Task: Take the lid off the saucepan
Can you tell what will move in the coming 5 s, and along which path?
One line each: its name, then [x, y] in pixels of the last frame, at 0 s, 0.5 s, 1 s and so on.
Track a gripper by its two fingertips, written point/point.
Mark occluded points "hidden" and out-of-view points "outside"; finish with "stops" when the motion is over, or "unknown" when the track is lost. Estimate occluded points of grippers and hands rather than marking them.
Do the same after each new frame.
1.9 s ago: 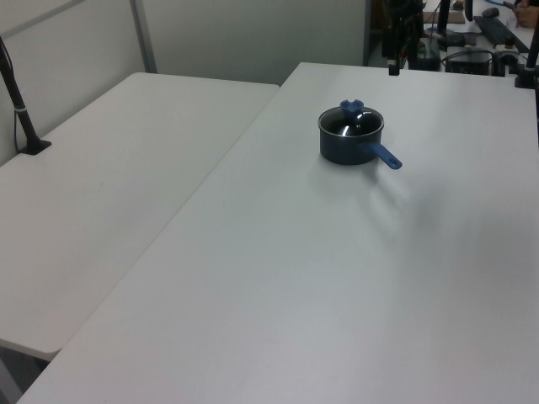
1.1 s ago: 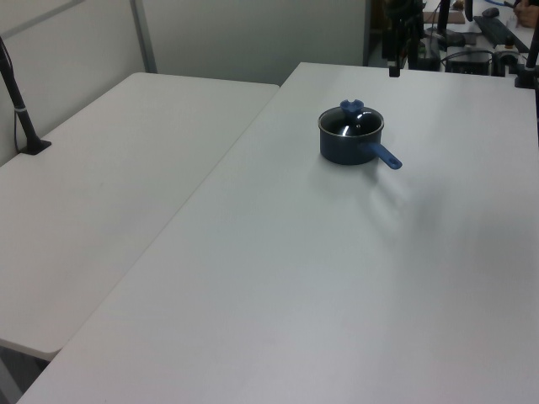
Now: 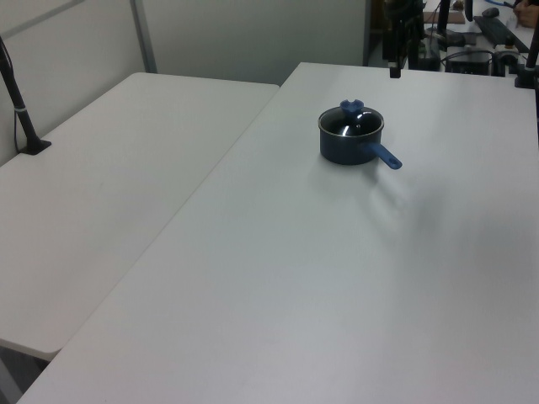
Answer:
gripper: [413, 65]/[396, 78] [414, 64]/[397, 78] [405, 59]/[387, 73] [393, 68]/[376, 83] [388, 72]/[371, 87] [372, 80]/[355, 96] [367, 84]/[355, 102] [359, 91]/[351, 109] [354, 93]/[347, 111] [351, 97]/[346, 115] [351, 101]/[346, 117]

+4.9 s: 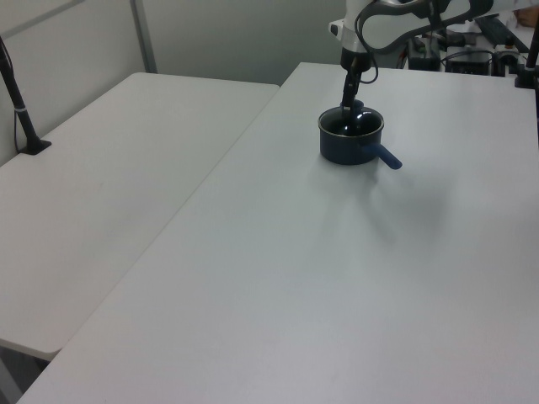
glass lid with blue knob: [350, 120] [351, 120] [351, 120] [351, 120] [348, 114] [340, 111] [337, 118] [351, 143] [378, 186] [395, 209] [398, 220]
gripper: [351, 100]/[346, 116] [350, 102]/[347, 117] [350, 104]/[347, 116] [349, 104]/[346, 115] [348, 97]/[345, 108] [338, 93]/[336, 104] [331, 96]/[332, 108] [344, 123]/[349, 135] [368, 174]/[376, 190] [385, 192]/[394, 208] [386, 201]/[393, 219]

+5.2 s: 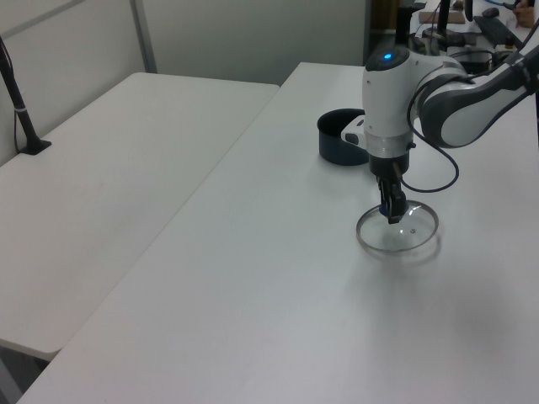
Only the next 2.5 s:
gripper: [386, 205]/[393, 223] [387, 210]/[393, 229] [385, 209]/[392, 233] [383, 174]/[387, 201] [398, 105]/[391, 128] [410, 86]/[400, 107]

